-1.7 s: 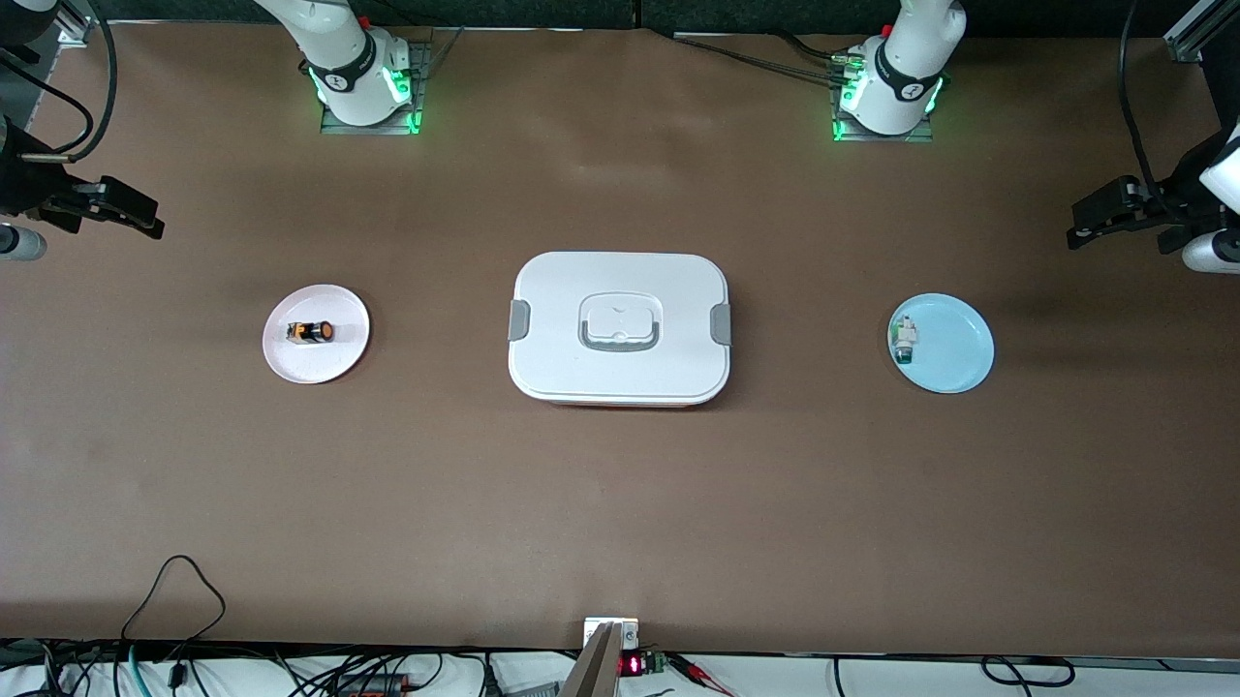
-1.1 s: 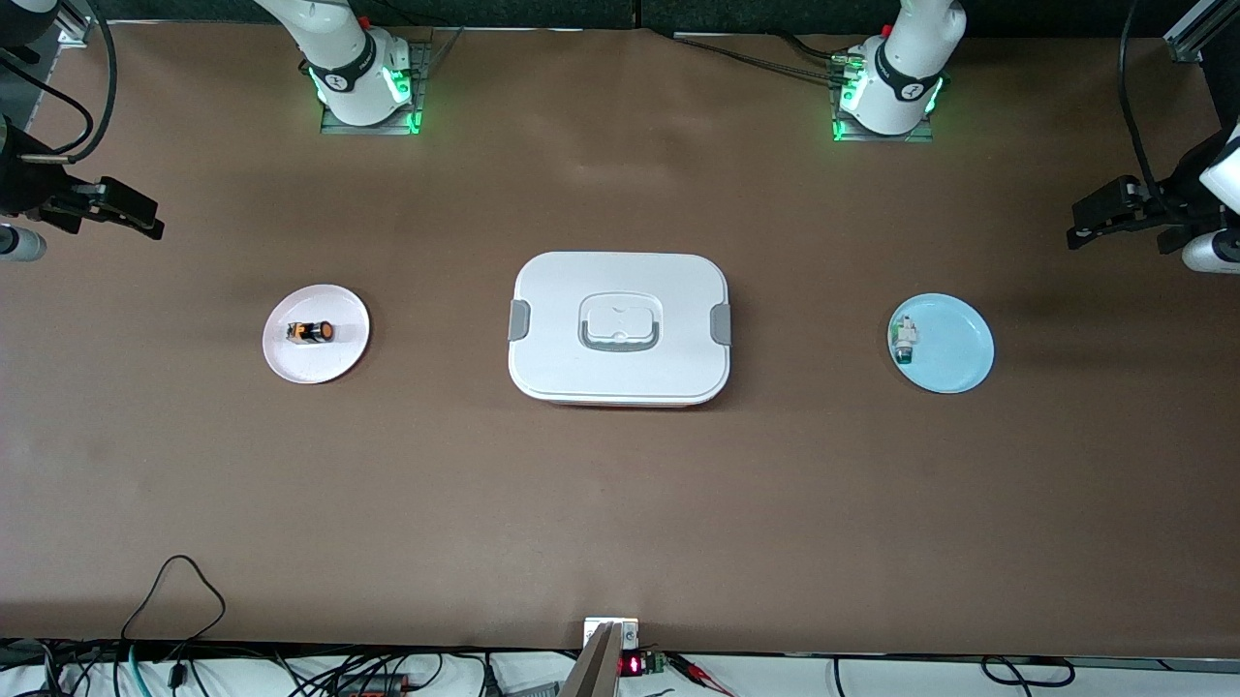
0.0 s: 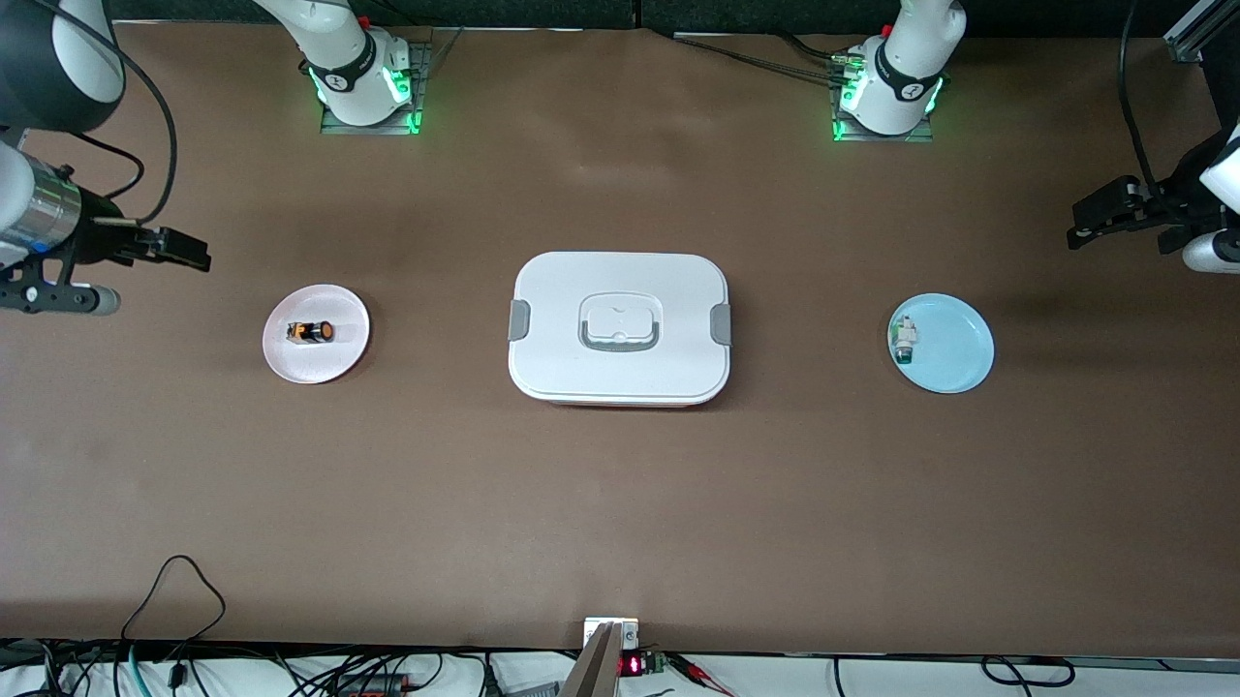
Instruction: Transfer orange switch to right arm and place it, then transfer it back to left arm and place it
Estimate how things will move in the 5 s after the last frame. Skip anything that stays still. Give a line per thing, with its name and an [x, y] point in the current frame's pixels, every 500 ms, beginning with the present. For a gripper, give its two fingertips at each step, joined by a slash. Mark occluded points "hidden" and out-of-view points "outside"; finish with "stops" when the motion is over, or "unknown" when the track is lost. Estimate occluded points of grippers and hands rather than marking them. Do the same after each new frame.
robot's right gripper: [134, 259]/[203, 264] [181, 305]/[245, 309] [239, 325]/[295, 327] [268, 321]/[320, 320] [263, 321]/[313, 318] [275, 321]/[323, 319] [277, 329]/[325, 326] [282, 335]/[330, 332] [285, 335]/[331, 332] [291, 335]/[331, 331] [287, 347]/[323, 337]

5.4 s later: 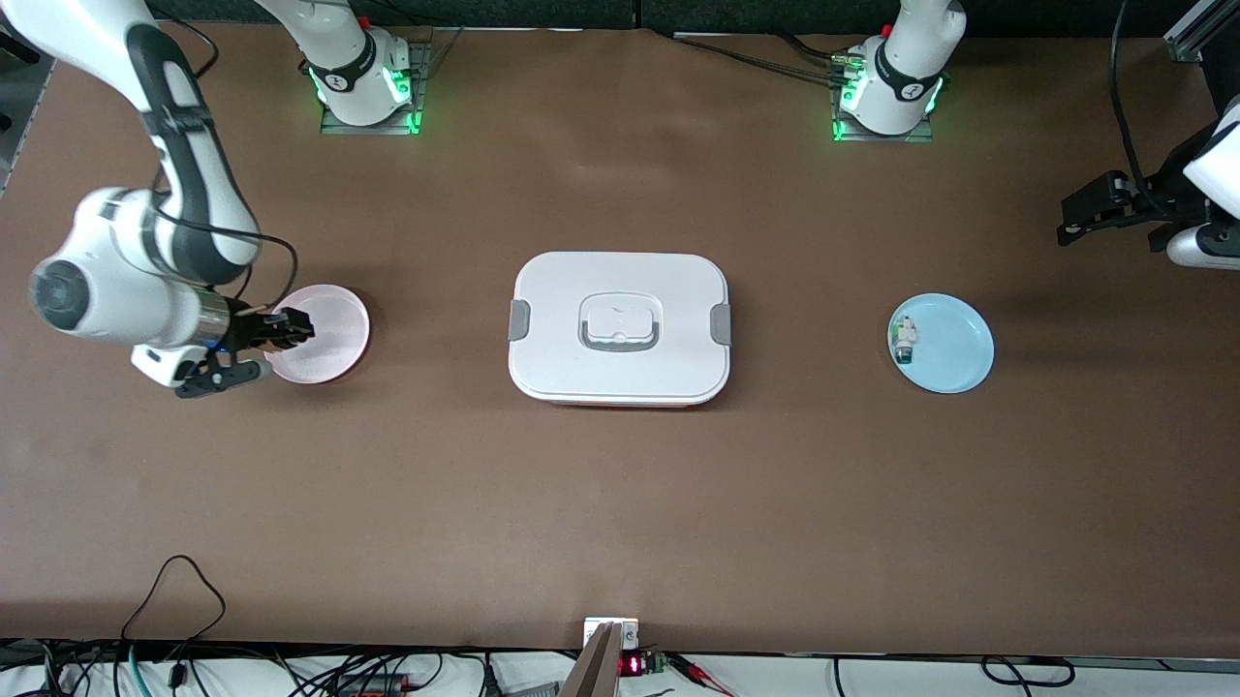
orange and black switch: [285, 333] [259, 329] [282, 325] [309, 322] [366, 316] [425, 311] [487, 303] [554, 290] [610, 277] stops
robot's left gripper: [1061, 238]/[1146, 244] [1062, 238]/[1147, 244] [1011, 220]/[1085, 232] [898, 203]/[942, 227] [846, 225]/[862, 241] [775, 251]/[783, 259] [677, 279]/[683, 277] [609, 297]/[620, 291] [586, 304]/[600, 298] [604, 314]/[614, 307] [591, 299]/[600, 297]
robot's right gripper: [270, 342]/[307, 332] [245, 348]/[287, 331] [263, 349]/[309, 318] [310, 344]/[346, 296] [390, 349]/[408, 292] [453, 336]/[459, 278] [503, 333]/[503, 273] [571, 321]/[573, 261] [632, 306]/[638, 246] stops

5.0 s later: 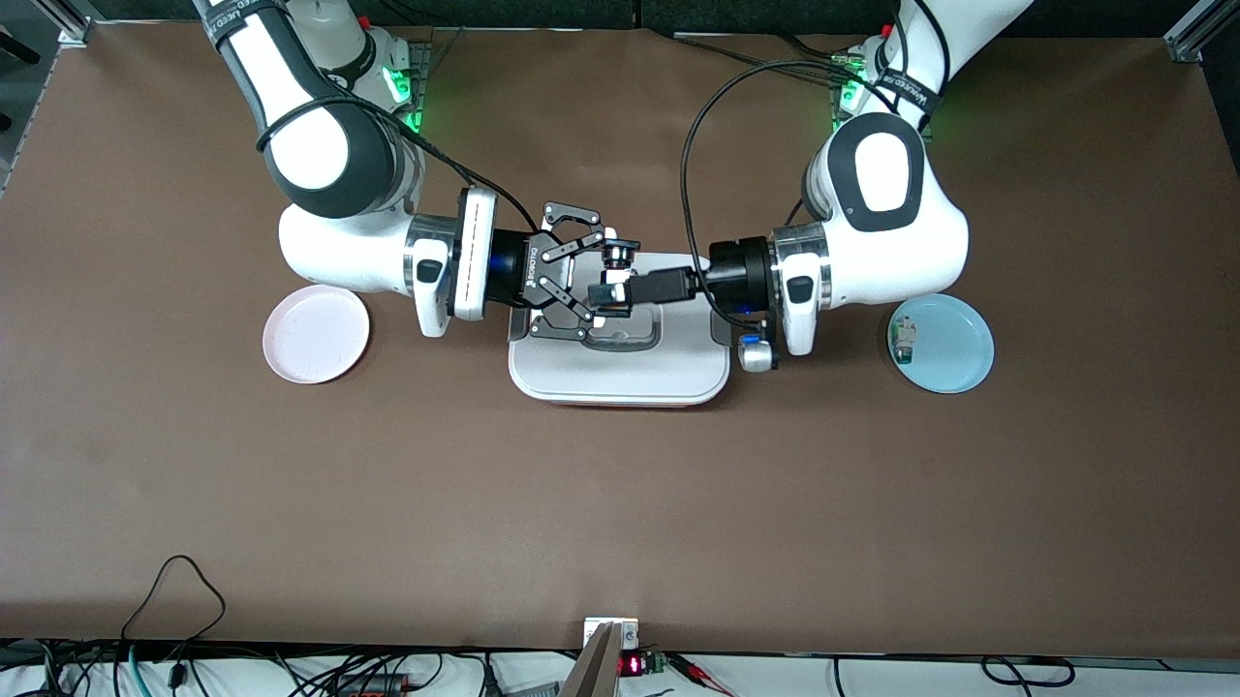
orange and black switch: [616, 279] [616, 279] [616, 279] [616, 279] [619, 280] [662, 282] [749, 279] [834, 289] hidden hidden [947, 337]
robot's left gripper: [590, 297]/[600, 296] [619, 280]/[628, 282] [615, 283]/[621, 284] [615, 284]/[621, 285] [615, 285]/[622, 286] [637, 281]/[649, 285] [737, 274]/[750, 288] [831, 275]/[839, 295] [931, 293]/[933, 314] [954, 313]/[954, 332] [954, 324]/[954, 343]
robot's right gripper: [633, 310]/[640, 250] [633, 311]/[640, 250] [633, 311]/[640, 250] [633, 312]/[640, 250] [623, 323]/[634, 243] [584, 353]/[599, 275] [477, 409]/[501, 342] [432, 413]/[463, 365] [411, 395]/[448, 370] [368, 360]/[414, 342] [293, 300]/[354, 285]

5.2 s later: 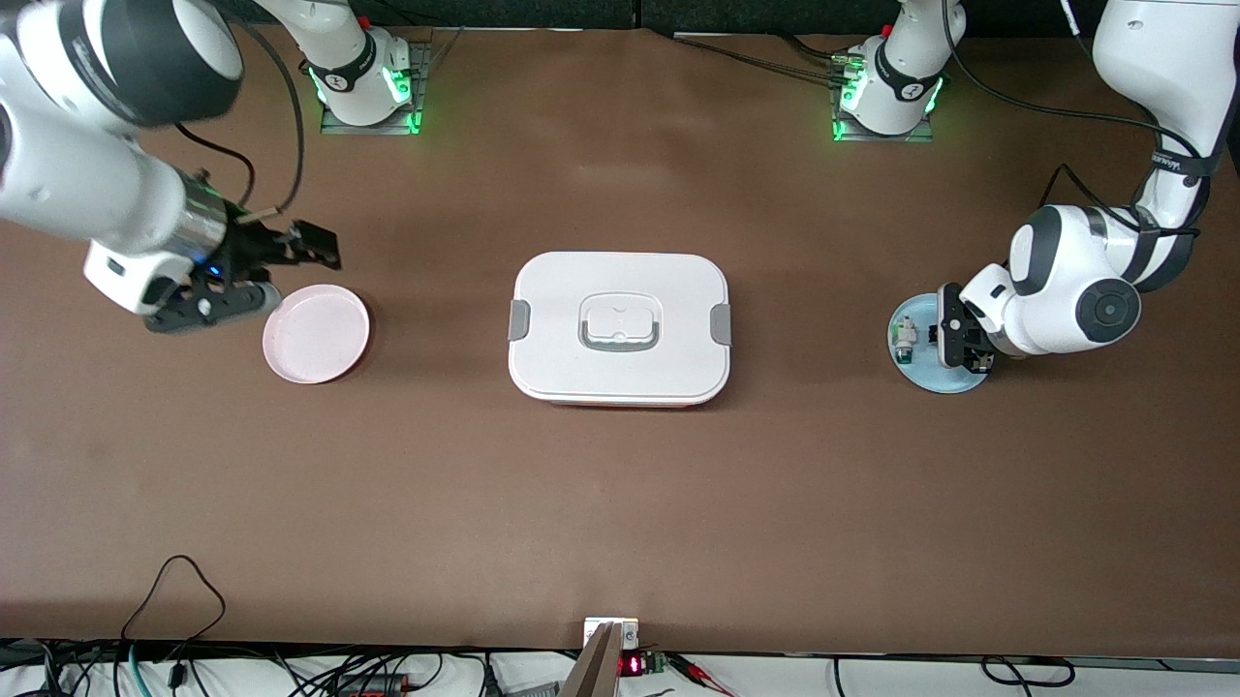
robot's left gripper: [950, 325]/[950, 344] [948, 329]/[949, 347] [948, 326]/[949, 351] [961, 313]/[964, 364] [989, 313]/[1007, 367] [1011, 308]/[1057, 354] [1012, 263]/[1083, 280] [1049, 238]/[1126, 245] [1010, 228]/[1090, 239] [1036, 233]/[1115, 240] [1044, 227]/[1123, 234]
robot's right gripper: [270, 280]/[334, 265] [224, 264]/[296, 252] [68, 255]/[152, 263] [44, 247]/[119, 260] [55, 251]/[128, 263] [68, 227]/[140, 237] [42, 215]/[118, 226] [71, 222]/[147, 227] [61, 221]/[138, 226] [61, 221]/[139, 226] [48, 220]/[128, 225]

